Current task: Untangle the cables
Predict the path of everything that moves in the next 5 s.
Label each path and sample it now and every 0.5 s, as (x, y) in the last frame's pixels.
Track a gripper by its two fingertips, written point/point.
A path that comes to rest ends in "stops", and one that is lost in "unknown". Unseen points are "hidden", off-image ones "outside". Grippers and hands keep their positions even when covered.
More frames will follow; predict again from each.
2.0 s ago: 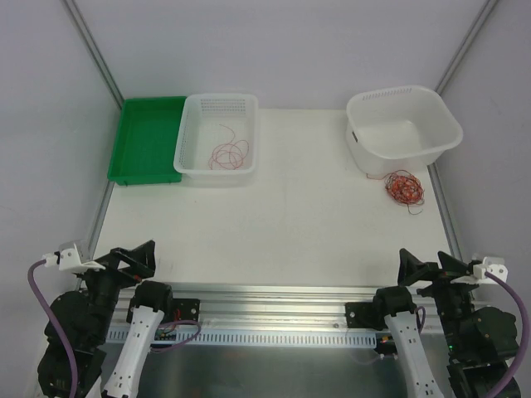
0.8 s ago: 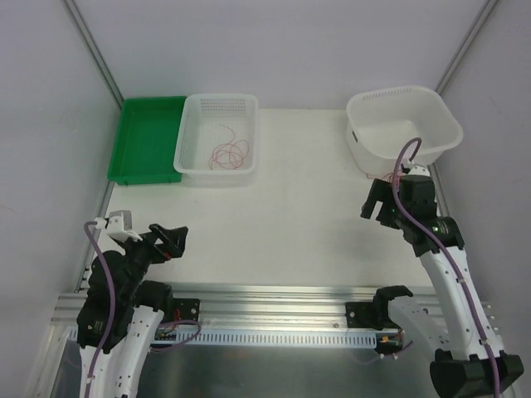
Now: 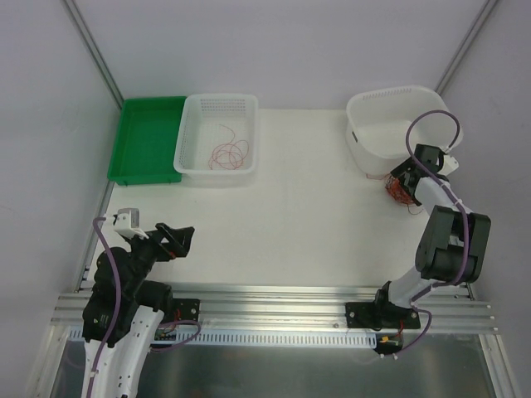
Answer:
orange cable: (402, 188) (372, 197) (328, 211) (294, 224) (287, 229) (287, 229) (287, 229) (285, 231) (284, 232) (287, 235) (287, 236)
red cable: (404, 189) (374, 197) (331, 210) (298, 222) (291, 226) (291, 226) (291, 226) (291, 228) (290, 227) (292, 230) (292, 232)
black cable: (404, 189) (374, 197) (331, 210) (299, 222) (292, 226) (292, 226) (292, 226) (292, 228) (290, 227) (293, 230) (293, 232)
pink cable: (405, 192) (376, 201) (334, 215) (302, 228) (295, 232) (295, 232) (295, 232) (295, 233) (292, 234) (294, 236) (295, 238)
robot's left gripper: (166, 228)/(192, 226) (167, 228)/(193, 226) (171, 229)/(197, 227) (176, 228)/(201, 227) (205, 236)/(225, 231) (235, 234)/(260, 234) (246, 229)/(271, 232) (245, 229)/(270, 234) (249, 227)/(271, 236) (258, 223)/(275, 233) (276, 226)/(276, 226)
robot's right gripper: (399, 176)/(414, 195) (394, 193)/(398, 198) (348, 206)/(348, 206) (300, 222)/(308, 222) (303, 234)/(326, 231) (299, 239)/(322, 236) (288, 234)/(308, 231) (294, 236)/(296, 236) (296, 231)/(296, 231) (303, 234)/(303, 234) (302, 236)/(302, 236)

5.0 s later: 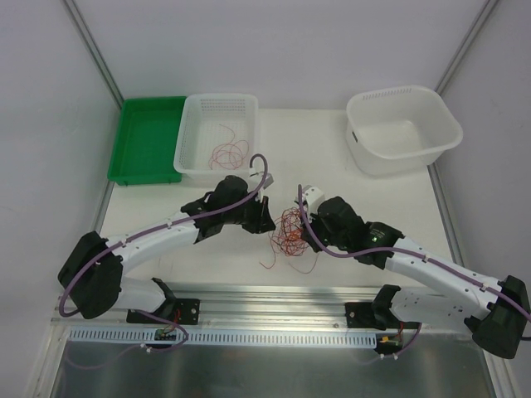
orange cable: (287, 236) (267, 212) (247, 207) (216, 197) (210, 188) (210, 179) (209, 169) (172, 117) (162, 111) (151, 119) (150, 129)
red cable: (292, 232) (313, 221) (338, 226) (352, 230) (353, 233) (353, 236) stops
black cable: (293, 232) (311, 221) (336, 224) (351, 228) (353, 230) stops
pink cable: (295, 238) (312, 228) (339, 232) (353, 234) (355, 237) (355, 239) stops
robot's left gripper: (275, 226)/(276, 226) (225, 199)/(225, 199) (194, 196)/(195, 196) (144, 193)/(145, 193) (136, 189)/(136, 188) (172, 189)/(172, 189) (174, 145)/(175, 145) (152, 65)/(153, 65) (100, 18)/(101, 18) (102, 49)/(103, 49) (140, 101)/(141, 101)
robot's right gripper: (302, 235)/(303, 235) (335, 225)/(335, 225) (362, 225)/(362, 225) (372, 229)/(372, 229) (368, 227)/(370, 228) (336, 229)/(361, 234) (334, 224)/(361, 223) (336, 229)/(362, 225) (335, 236)/(361, 233) stops

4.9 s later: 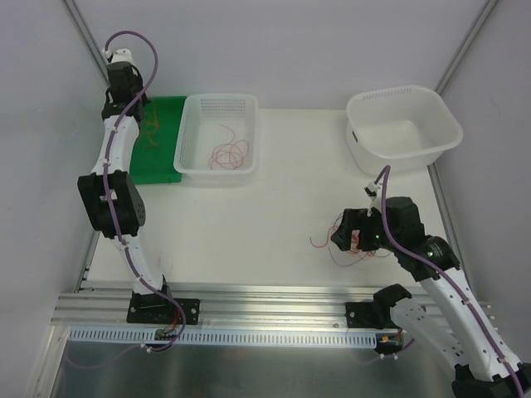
orange cable: (149, 128) (156, 136) stops
red cable: (353, 239) (353, 239) (353, 239) (337, 236) (296, 242) (279, 247) (280, 247) (277, 248) (273, 249) (272, 242) (270, 230)
black cable: (353, 233) (353, 233) (353, 233) (337, 230) (296, 238) (278, 244) (278, 245) (273, 245) (267, 246) (256, 240) (240, 229)
pink cable: (354, 242) (354, 242) (354, 242) (339, 239) (299, 246) (282, 251) (282, 251) (279, 251) (274, 252) (261, 247) (240, 238)
robot's left gripper: (136, 94)/(136, 94) (129, 131)/(154, 120) (180, 159)/(205, 151) (223, 246)/(245, 245) (236, 240)/(258, 240) (248, 240)/(271, 244) (270, 240)/(296, 246) (276, 245)/(277, 245) (273, 246)/(274, 246) (270, 245)/(270, 245) (231, 230)/(232, 230)
robot's right gripper: (332, 237)/(358, 234) (339, 237)/(367, 235) (352, 231)/(382, 236) (344, 235)/(354, 237) (300, 236)/(300, 236) (289, 240)/(311, 228) (320, 235)/(348, 232) (298, 241)/(322, 238) (280, 241)/(293, 236) (283, 235)/(283, 235) (357, 203)/(357, 203)

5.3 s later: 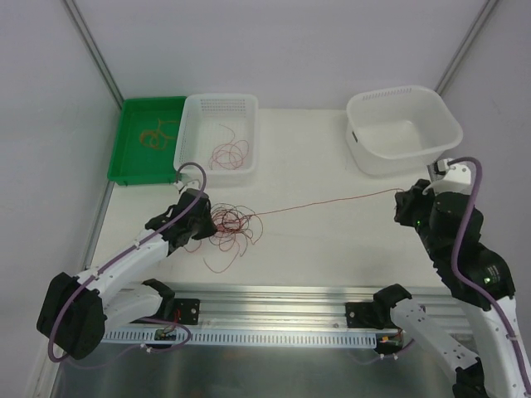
red cable: (269, 222) (278, 212) (274, 219) (277, 234) (282, 236) (282, 236) (289, 235) (304, 237) (312, 239) (312, 240) (302, 241)
black cable: (230, 221) (227, 215) (232, 214) (250, 217) (256, 217) (255, 217) (257, 214) (276, 226) (287, 233) (288, 234) (270, 239)
pink cable: (226, 232) (224, 228) (229, 229) (244, 233) (251, 232) (251, 231) (260, 229) (284, 238) (297, 245) (298, 246) (283, 250)
robot's left gripper: (215, 228)/(215, 227) (215, 224)/(215, 224) (222, 224)/(223, 224) (247, 227)/(247, 227) (252, 222)/(252, 222) (251, 222)/(251, 222) (242, 221)/(243, 221) (229, 232)/(234, 230) (245, 219)/(269, 215) (278, 230)/(299, 229) (268, 233)/(269, 233)
robot's right gripper: (400, 193)/(400, 193) (436, 165)/(436, 165) (370, 202)/(376, 203) (311, 225)/(326, 224) (278, 235)/(289, 235) (269, 238)/(271, 238) (295, 225)/(295, 225) (325, 219)/(325, 219) (321, 216)/(321, 216) (316, 219)/(316, 219) (326, 219)/(326, 219)

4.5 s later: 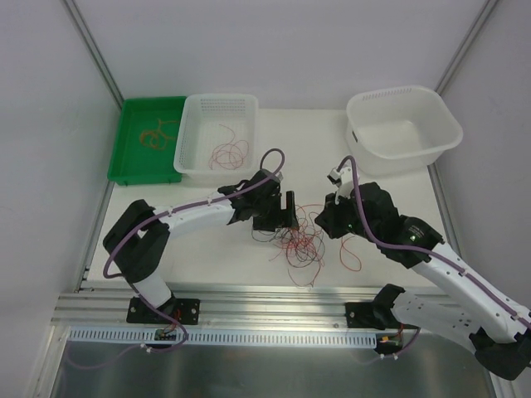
red cable: (313, 240) (302, 242) (297, 226) (291, 220) (285, 228) (279, 235) (278, 238) (277, 240) (282, 239) (289, 238) (292, 238)
black cable: (289, 234) (271, 240) (254, 234) (246, 233) (249, 239) (252, 245) (254, 248) (254, 248) (264, 243) (276, 240) (282, 239)
pink cable: (299, 245) (284, 250) (264, 241) (254, 239) (256, 247) (258, 255) (260, 258) (260, 258) (268, 255) (279, 253) (285, 253)
robot's left gripper: (276, 229)/(299, 228) (272, 234)/(273, 234) (218, 229)/(219, 228) (219, 222)/(219, 221) (219, 225)/(220, 225) (228, 233)/(229, 233) (233, 237)/(234, 237) (235, 238)/(236, 237) (232, 233)/(235, 232) (232, 234)/(235, 234) (243, 222)/(260, 218)
robot's right gripper: (316, 219)/(316, 219) (324, 219)/(324, 219) (378, 202)/(378, 202) (400, 192)/(400, 192) (369, 206)/(372, 206) (312, 231)/(328, 225) (268, 236)/(276, 229) (260, 237)/(263, 234) (279, 222)/(279, 222) (302, 217)/(302, 217) (303, 220)/(303, 220)

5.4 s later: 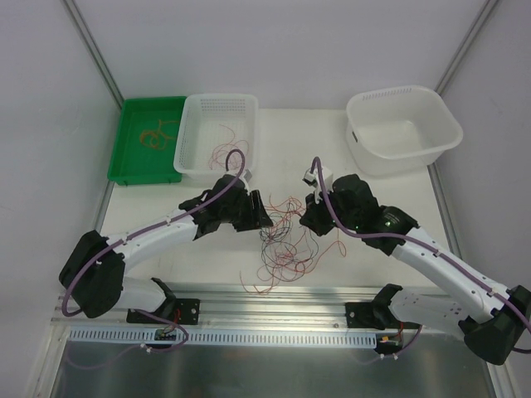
red cable: (292, 238) (296, 236) (315, 224) (321, 222) (310, 232) (308, 233) stops
black cable: (282, 239) (271, 233) (262, 211) (259, 216) (261, 235) (265, 237) (270, 232) (289, 194) (314, 163) (291, 212) (292, 213)
pink cable: (285, 253) (290, 249) (305, 232) (314, 227) (305, 235) stops
robot's left gripper: (262, 225)/(272, 223) (250, 215)/(251, 215) (202, 191)/(202, 191) (193, 198)/(194, 198) (219, 220)/(219, 220) (224, 222)/(225, 222) (216, 226)/(235, 225) (217, 221)/(239, 221) (227, 223)/(247, 224) (240, 216)/(259, 219) (275, 201)/(288, 204)
robot's right gripper: (301, 220)/(301, 220) (322, 218)/(322, 218) (372, 198)/(372, 198) (361, 215)/(370, 215) (302, 221)/(320, 213) (262, 227)/(275, 219) (268, 216)/(268, 216) (305, 143)/(305, 143) (337, 81)/(337, 81) (297, 180)/(297, 180) (301, 189)/(301, 189)

